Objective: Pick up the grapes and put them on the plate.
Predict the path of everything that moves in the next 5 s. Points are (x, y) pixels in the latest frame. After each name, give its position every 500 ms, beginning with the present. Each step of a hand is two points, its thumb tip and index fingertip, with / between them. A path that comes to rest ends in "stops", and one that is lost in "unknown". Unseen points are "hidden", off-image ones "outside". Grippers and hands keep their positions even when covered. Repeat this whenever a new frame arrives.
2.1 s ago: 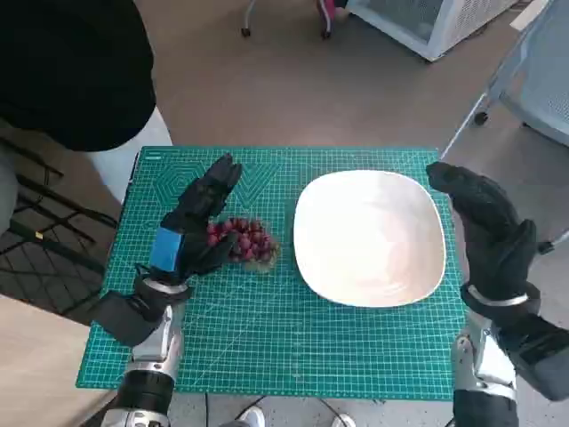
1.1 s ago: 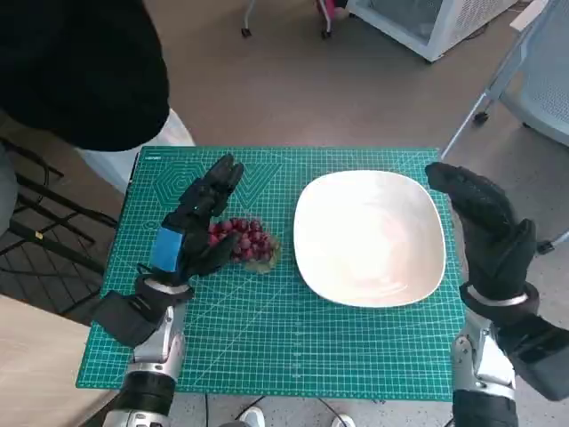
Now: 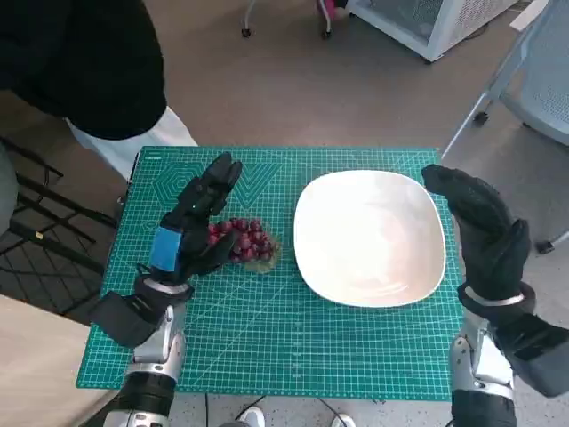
bunch of red grapes: (238, 242) (238, 242) (238, 242) (238, 242) (238, 242) (238, 242) (238, 240) (238, 238) (239, 238) (239, 235) (239, 228)
left black-gloved robot hand: (236, 232)/(239, 164) (240, 229)/(234, 159) (247, 254)/(244, 157) (244, 265)/(250, 183) (244, 262)/(252, 183) (244, 259)/(252, 188) (244, 255)/(253, 193) (245, 252)/(254, 195) (245, 250)/(255, 197) (246, 245)/(256, 201) (247, 237)/(258, 205)

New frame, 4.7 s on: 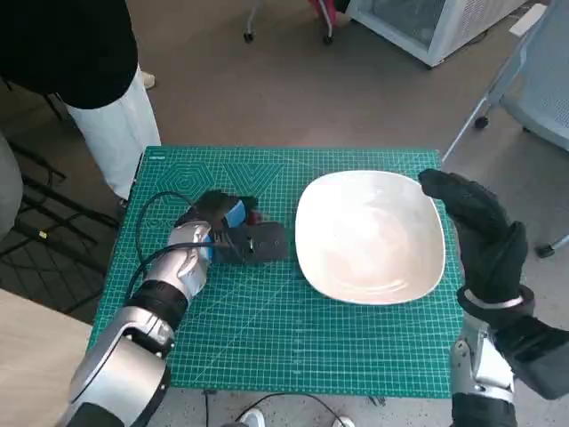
bunch of red grapes: (239, 233) (239, 224) (239, 223) (239, 222) (239, 222) (238, 222) (237, 216) (235, 202) (235, 195) (261, 198) (307, 204)
left black-gloved robot hand: (246, 242)/(256, 204) (248, 233)/(259, 206) (249, 231)/(259, 206) (250, 230)/(260, 207) (250, 230)/(260, 207) (249, 230)/(260, 208) (248, 225)/(261, 201) (247, 214)/(264, 185) (247, 209)/(265, 177) (273, 212)/(292, 184) (320, 219)/(339, 193)
right black-gloved robot hand: (519, 224)/(421, 175) (518, 220)/(421, 172) (518, 218)/(421, 170) (518, 217)/(421, 168) (518, 217)/(421, 169) (518, 218)/(421, 170) (518, 216)/(421, 168) (517, 214)/(420, 166) (517, 213)/(420, 165) (523, 214)/(425, 164) (535, 216)/(433, 164)

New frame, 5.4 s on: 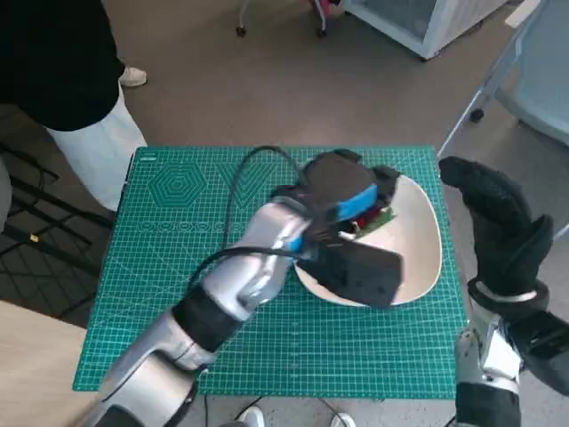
bunch of red grapes: (355, 207) (363, 211) (372, 215) (376, 220) (372, 225) (368, 229) stops
left black-gloved robot hand: (365, 225)/(388, 198) (375, 228)/(396, 201) (384, 232)/(404, 204) (386, 229)/(404, 194) (377, 215)/(392, 167) (369, 201)/(380, 139) (339, 173)/(339, 101) (268, 172)/(276, 110) (242, 194)/(252, 129) (238, 207)/(247, 139) (236, 217)/(245, 148)
right black-gloved robot hand: (547, 218)/(442, 164) (551, 221)/(447, 165) (556, 225)/(451, 166) (557, 226)/(453, 167) (553, 225)/(451, 167) (550, 223)/(449, 167) (542, 219)/(443, 163) (535, 213)/(434, 159) (531, 210)/(429, 157) stops

